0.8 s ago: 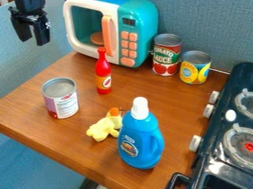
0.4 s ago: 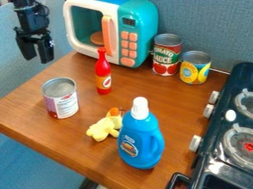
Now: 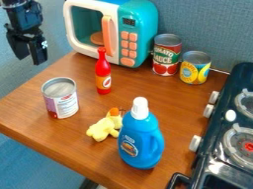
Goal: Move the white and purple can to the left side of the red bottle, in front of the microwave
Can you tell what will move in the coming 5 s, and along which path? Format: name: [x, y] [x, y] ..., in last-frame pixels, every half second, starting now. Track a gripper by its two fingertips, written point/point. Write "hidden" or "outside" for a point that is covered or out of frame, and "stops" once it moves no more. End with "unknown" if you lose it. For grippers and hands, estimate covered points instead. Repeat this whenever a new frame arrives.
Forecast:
white and purple can: [60, 98] [60, 98] [60, 98] [60, 98] [60, 98] [61, 97] [63, 96] [66, 92] [68, 83] [70, 80] [73, 78]
black robot gripper: [24, 58]/[40, 64] [14, 73]/[31, 82] [5, 88]/[22, 100] [6, 95]/[23, 109] [25, 94]/[45, 106] [34, 92]/[55, 100] [37, 93]/[59, 98] [41, 93]/[64, 95] [45, 84]/[68, 87] [44, 77]/[66, 80] [43, 69]/[64, 73]

